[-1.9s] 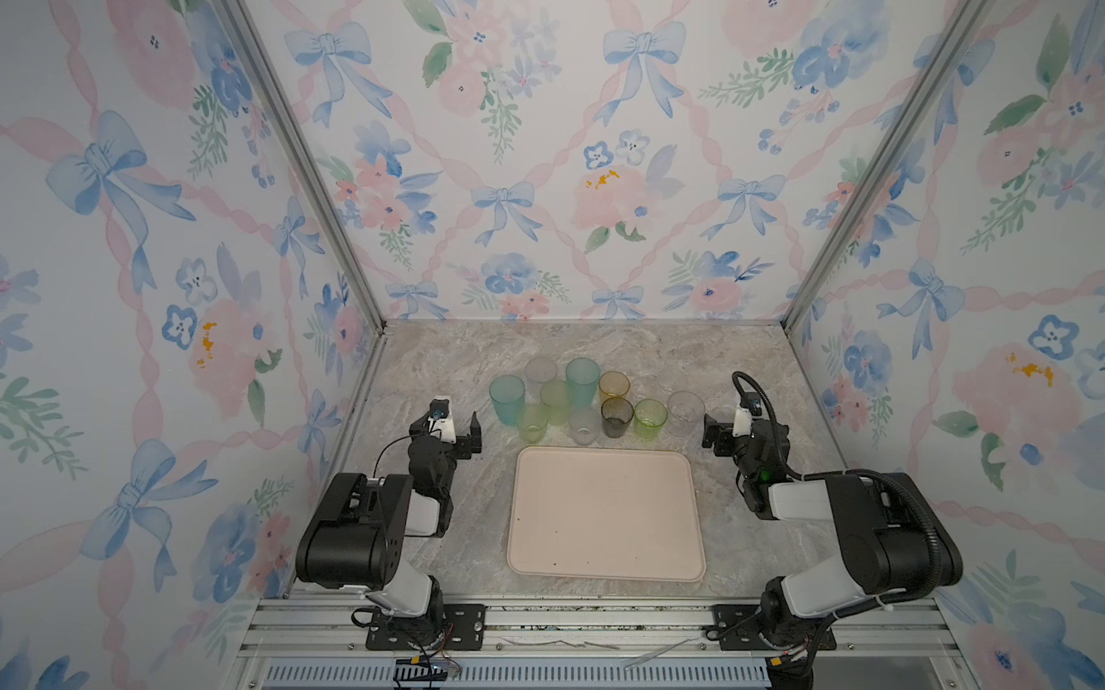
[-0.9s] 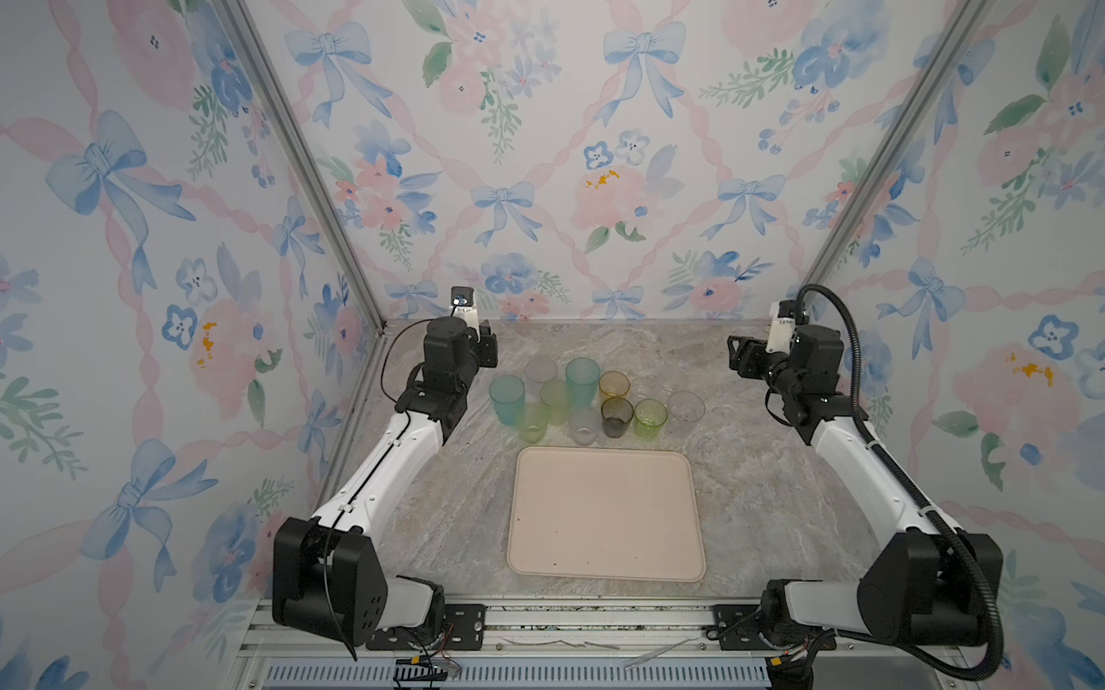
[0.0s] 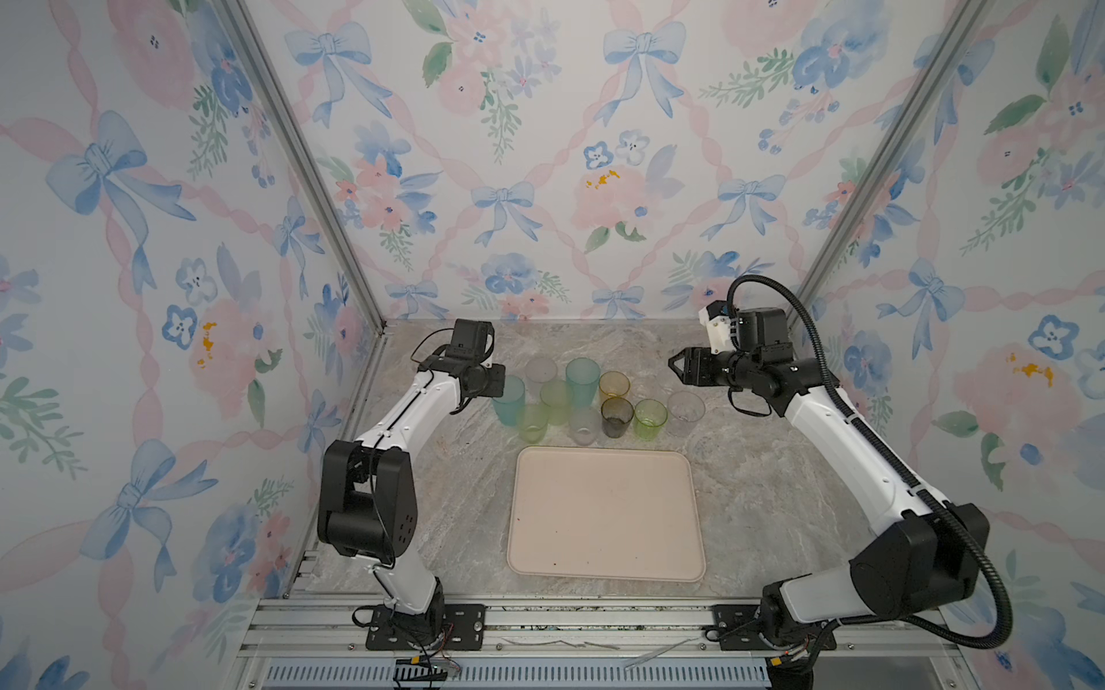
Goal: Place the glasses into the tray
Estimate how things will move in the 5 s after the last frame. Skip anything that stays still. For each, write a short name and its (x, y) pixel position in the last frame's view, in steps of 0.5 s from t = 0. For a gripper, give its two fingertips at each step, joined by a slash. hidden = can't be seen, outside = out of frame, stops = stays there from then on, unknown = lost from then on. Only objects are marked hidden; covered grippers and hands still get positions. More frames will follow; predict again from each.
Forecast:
teal textured glass: (508, 398) (508, 398) (508, 398) (526, 434) (548, 478) (544, 505) (534, 528) stops
robot's left gripper: (487, 382)/(495, 382) (488, 389)/(495, 389) (491, 388)/(491, 388) (485, 361)/(485, 361) (533, 450)/(533, 450) (515, 512)/(515, 512) (510, 518)/(510, 518) (511, 520)/(511, 520) (510, 518)/(510, 518) (507, 518)/(514, 520) (503, 502)/(514, 504)
robot's right gripper: (669, 363)/(693, 363) (669, 365)/(692, 365) (668, 367)/(691, 367) (663, 369)/(686, 369) (641, 380)/(663, 377) (631, 399)/(653, 394) (629, 401)/(651, 396) stops

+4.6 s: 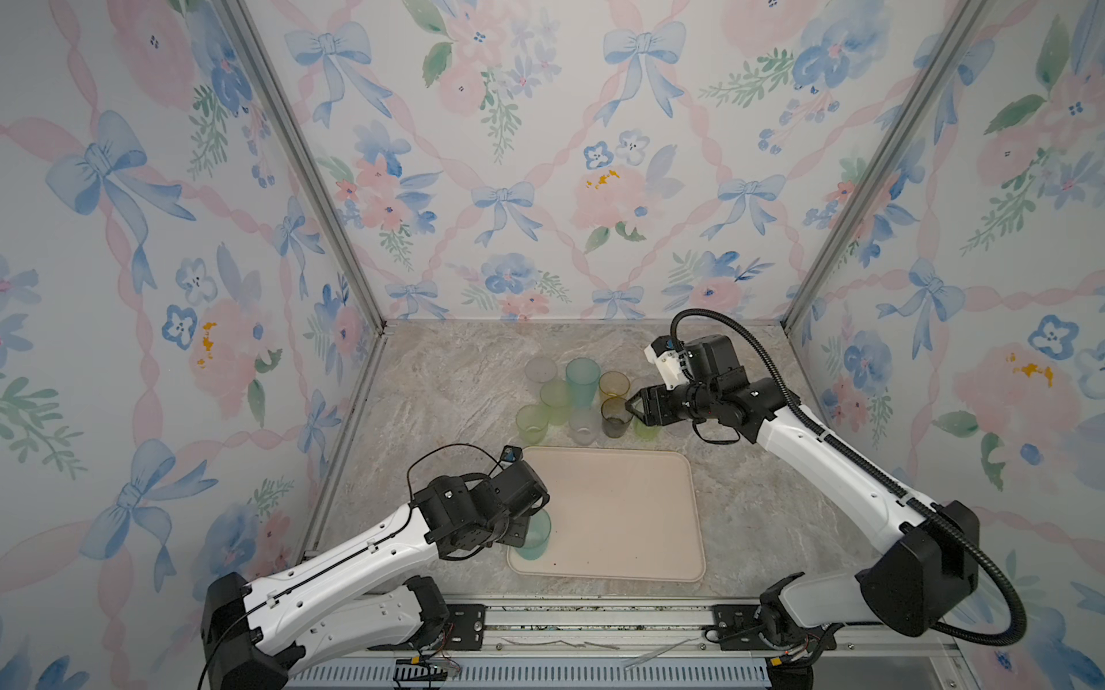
teal textured glass: (582, 381) (582, 381) (582, 381) (582, 381) (582, 381) (582, 381) (580, 381) (580, 379) (582, 366) (594, 348) (558, 434)
robot's left gripper: (507, 518)/(514, 520) (503, 482)/(515, 484) (498, 404)/(508, 404) (510, 389)/(519, 390) (505, 386)/(513, 387) (503, 388)/(511, 388) (501, 389)/(509, 390) (501, 391)/(509, 392) (500, 393)/(508, 393) stops
robot's right gripper: (626, 407)/(648, 401) (622, 401)/(643, 395) (605, 363)/(617, 359) (597, 363)/(607, 360) (596, 369)/(605, 367) (593, 369)/(601, 367) (592, 368)/(595, 367) (594, 365)/(594, 364) (597, 352)/(597, 352) (612, 335)/(613, 335) (571, 420)/(571, 419)

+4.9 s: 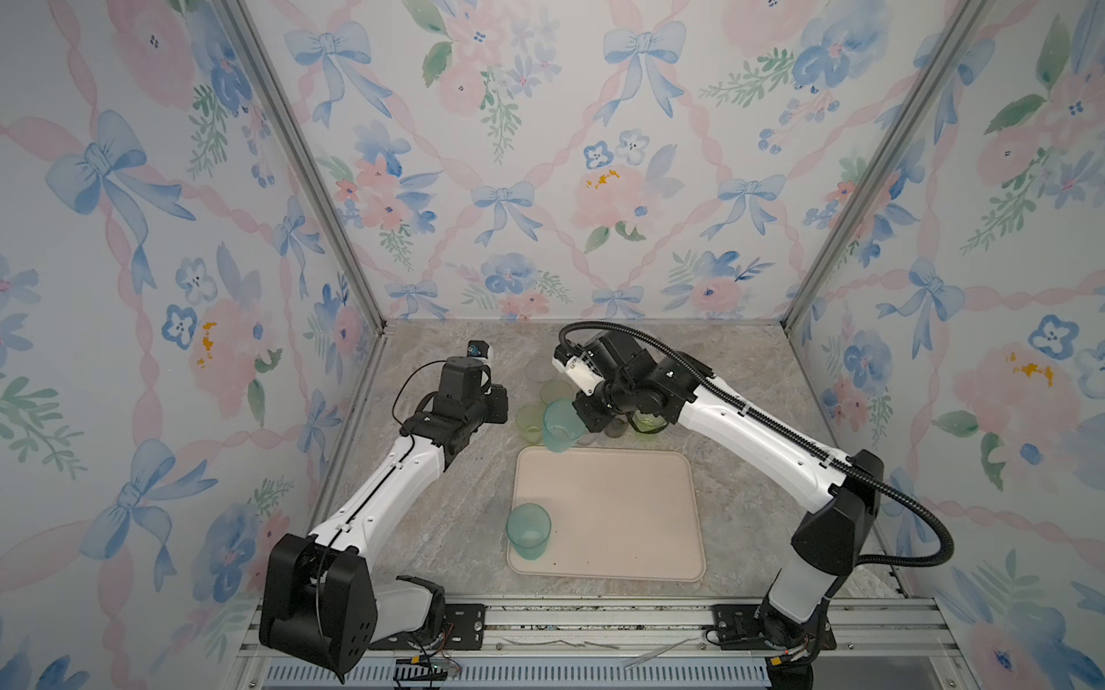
teal textured glass: (563, 424) (539, 471) (535, 477) (532, 482) stops
robot's right gripper: (577, 406)/(577, 405) (548, 451)/(549, 450) (544, 455)/(545, 455) (541, 461)/(541, 460) (541, 463)/(541, 463) (539, 466)/(542, 462) (535, 468)/(545, 456) (555, 427)/(568, 416) (683, 378)/(698, 377) (697, 400)/(708, 399) (702, 405)/(710, 405)

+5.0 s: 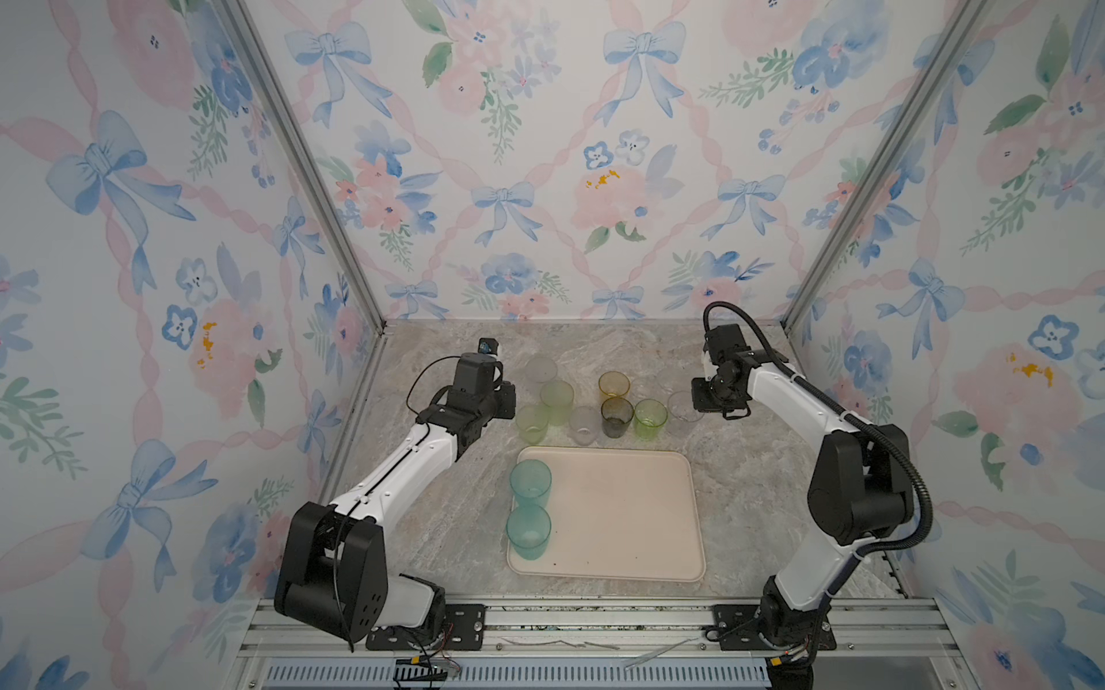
clear glass: (684, 412) (682, 412) (682, 411) (690, 393) (618, 418) (570, 441) (556, 448) (549, 453) stops
robot's right gripper: (702, 405)/(710, 405) (699, 409)/(704, 409) (701, 408)/(702, 408) (720, 385)/(722, 385) (631, 409)/(632, 409) (581, 431)/(582, 430) (569, 436)/(570, 436) (561, 439)/(562, 438) (556, 438)/(557, 438) stops

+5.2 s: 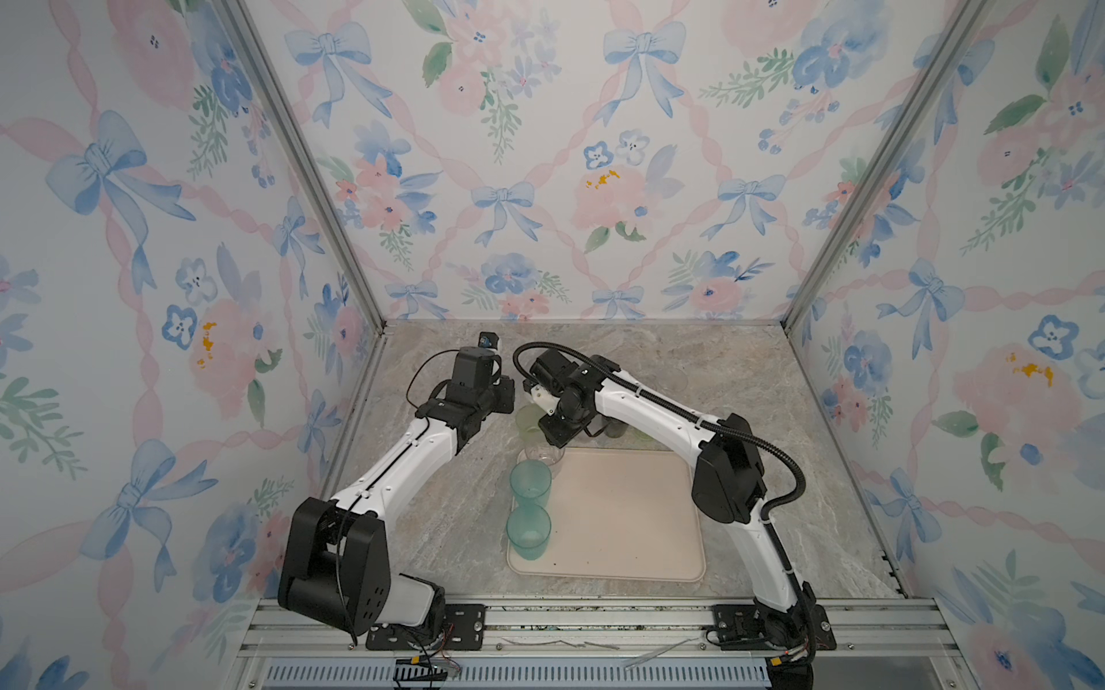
frosted colourless glass: hidden (542, 378) (542, 378) (542, 378) (542, 378) (542, 378) (540, 374) (567, 394) (594, 415) (601, 432) (594, 446)
robot's left gripper: (497, 383)/(506, 384) (509, 363)/(519, 364) (524, 369)/(533, 370) (526, 369)/(534, 370) (527, 365)/(533, 366) (528, 366)/(529, 366) (524, 363)/(524, 363) (518, 328)/(518, 328) (571, 378)/(571, 378) (591, 429)/(591, 429) (582, 441)/(582, 441)
robot's right gripper: (550, 441)/(564, 430) (616, 383)/(634, 376) (635, 392)/(653, 387) (636, 391)/(654, 386) (632, 393)/(650, 389) (632, 394)/(650, 390) (632, 393)/(650, 389) (643, 399)/(662, 395) (664, 399)/(684, 396) stops

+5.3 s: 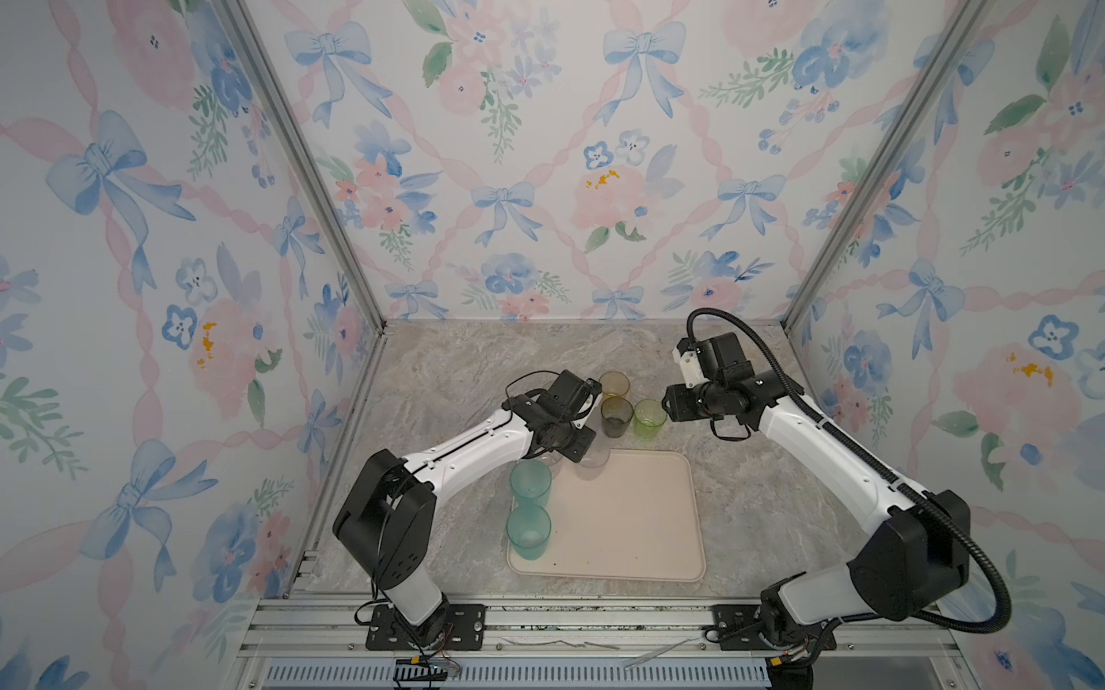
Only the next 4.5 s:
robot's left gripper: (579, 441)/(579, 441) (578, 443)/(578, 443) (576, 442)/(576, 442) (575, 442)/(575, 442) (569, 437)/(575, 441) (572, 425)/(579, 429) (561, 386)/(565, 387) (530, 382)/(535, 383) stops
robot's right gripper: (664, 404)/(683, 401) (662, 407)/(682, 404) (660, 408)/(679, 406) (660, 409)/(679, 406) (660, 409)/(679, 406) (660, 408)/(679, 406) (655, 393)/(671, 391) (678, 377)/(694, 378) stops

